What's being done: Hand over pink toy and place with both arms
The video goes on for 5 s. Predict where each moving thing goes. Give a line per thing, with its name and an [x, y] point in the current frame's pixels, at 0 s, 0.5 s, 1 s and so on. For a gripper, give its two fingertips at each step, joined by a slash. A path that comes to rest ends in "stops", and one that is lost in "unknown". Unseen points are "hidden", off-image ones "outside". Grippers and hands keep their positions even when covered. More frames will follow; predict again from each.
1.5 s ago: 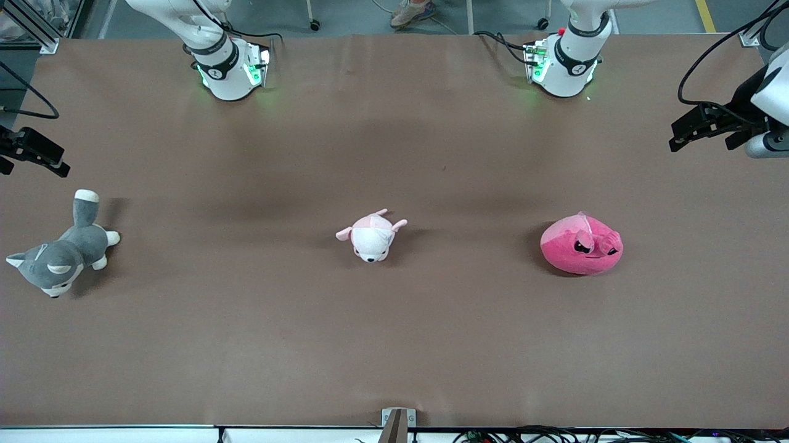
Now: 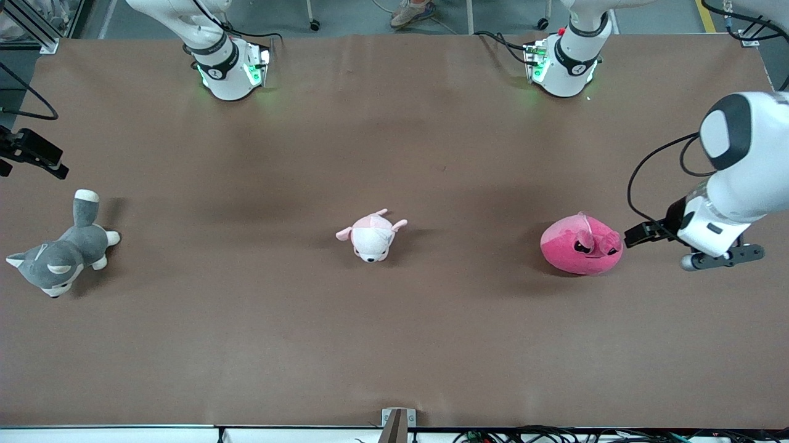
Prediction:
round bright pink plush toy: [582, 245] [582, 245] [582, 245] [588, 259] [534, 247] [481, 221] [427, 198] [373, 182] [350, 175] [338, 174] [338, 175]
robot's left gripper: [628, 245]/[666, 238] [611, 246]/[639, 241] [609, 244]/[620, 243] [606, 249]/[609, 248] [560, 236]/[563, 235] [497, 201]/[500, 200] [421, 157]/[424, 156] [372, 152]/[375, 150] [352, 152]/[355, 150] [340, 152]/[343, 150] [340, 152]/[343, 151]
robot's right gripper: [11, 172]/[63, 174] [10, 172]/[63, 175] [10, 172]/[63, 175] [10, 172]/[63, 175] [9, 172]/[62, 175] [17, 174]/[69, 176] [62, 179]/[113, 175] [140, 183]/[182, 171] [231, 168]/[259, 148] [280, 174]/[310, 157] [274, 179]/[304, 165]

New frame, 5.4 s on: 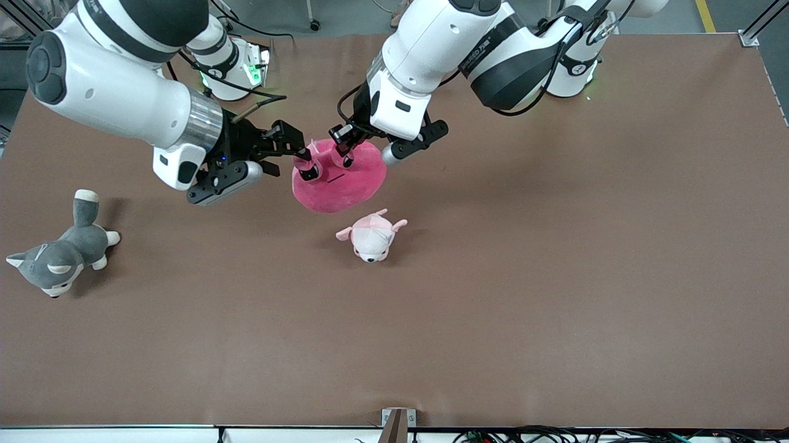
round bright pink plush toy: [339, 176] [340, 176] [344, 177] [345, 177] [346, 177] [332, 184] [318, 191] [281, 210] [233, 235] [205, 251] [213, 251]
robot's left gripper: [340, 152]/[343, 151] [341, 154]/[344, 153] [343, 155]/[346, 154] [344, 157]/[347, 156] [344, 157]/[347, 156] [344, 159]/[349, 156] [386, 189]/[417, 170] [502, 239]/[539, 219] [614, 239]/[656, 222] [675, 209]/[726, 199] [686, 174]/[740, 167]
robot's right gripper: [280, 170]/[310, 156] [293, 167]/[321, 152] [300, 168]/[319, 159] [300, 173]/[320, 163] [307, 173]/[316, 169] [310, 172]/[314, 170] [299, 171]/[303, 169] [206, 213]/[210, 212] [171, 234]/[174, 233] [170, 243]/[173, 242] [181, 245]/[183, 244]

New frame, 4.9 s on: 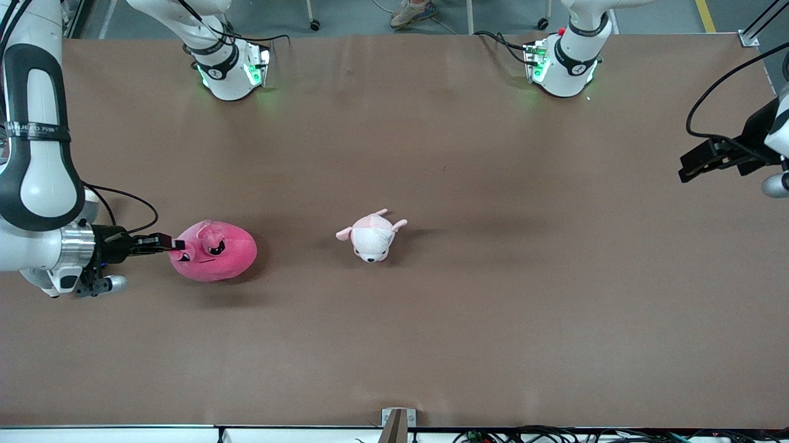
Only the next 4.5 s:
robot's left gripper: [684, 178]/[738, 171] [676, 153]/[728, 148] [657, 142]/[709, 139] [654, 130]/[707, 127] [654, 130]/[708, 128] [655, 130]/[708, 128] stops
robot's right gripper: [180, 245]/[183, 245] [183, 245]/[185, 245] [184, 247]/[193, 245] [123, 253]/[153, 248] [53, 227]/[96, 223] [13, 211]/[64, 213] [3, 210]/[55, 213] [5, 200]/[58, 204] [14, 186]/[66, 188] [14, 164]/[66, 166]

